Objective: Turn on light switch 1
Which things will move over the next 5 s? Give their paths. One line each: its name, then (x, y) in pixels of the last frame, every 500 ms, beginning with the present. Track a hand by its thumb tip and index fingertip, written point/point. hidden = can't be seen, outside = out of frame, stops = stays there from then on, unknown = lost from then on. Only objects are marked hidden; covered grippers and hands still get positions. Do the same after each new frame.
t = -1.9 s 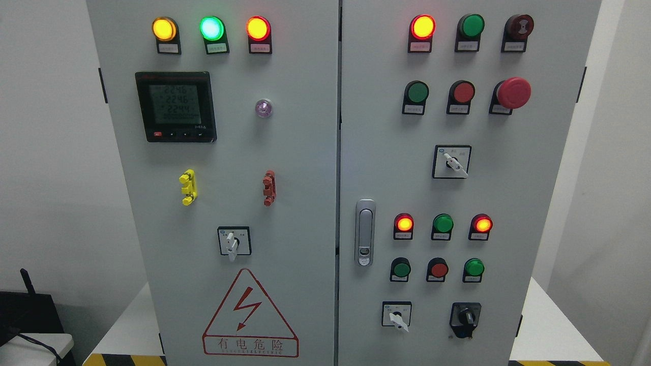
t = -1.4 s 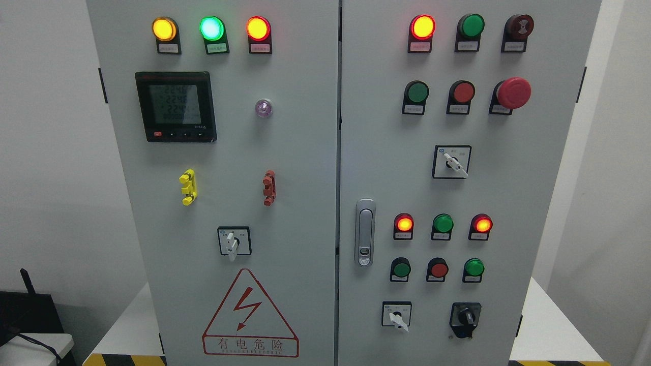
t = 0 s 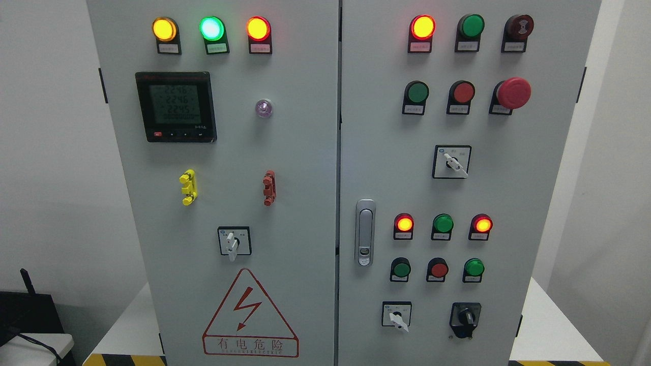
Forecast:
gray five-fingered robot hand: outside outside outside outside outside outside outside (186, 351)/(179, 342) (208, 348)/(204, 339) (221, 331)/(216, 327) (230, 311)/(222, 311)

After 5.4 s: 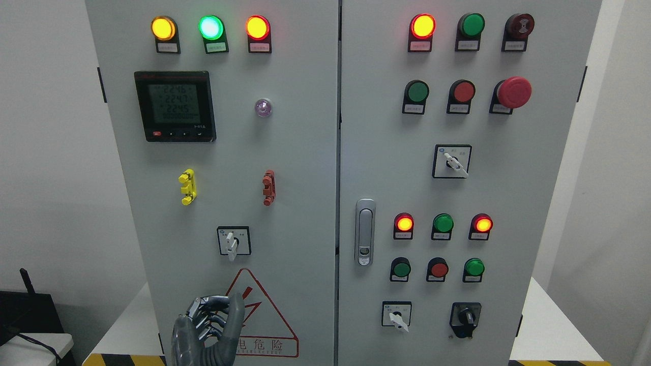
gray five-fingered robot hand: (237, 294)/(228, 299) (241, 282)/(229, 288) (242, 272)/(229, 279) (241, 263)/(228, 270) (240, 255)/(227, 262) (238, 249)/(226, 256) (235, 244)/(225, 251) stops

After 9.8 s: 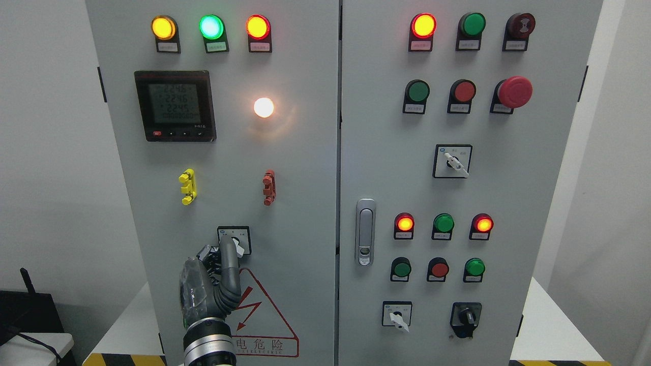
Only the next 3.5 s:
gray five-fingered robot hand: (227, 237)/(221, 251) (229, 237)/(220, 253) (225, 253)/(221, 269) (217, 280)/(223, 293) (201, 358)/(205, 349) outside outside outside

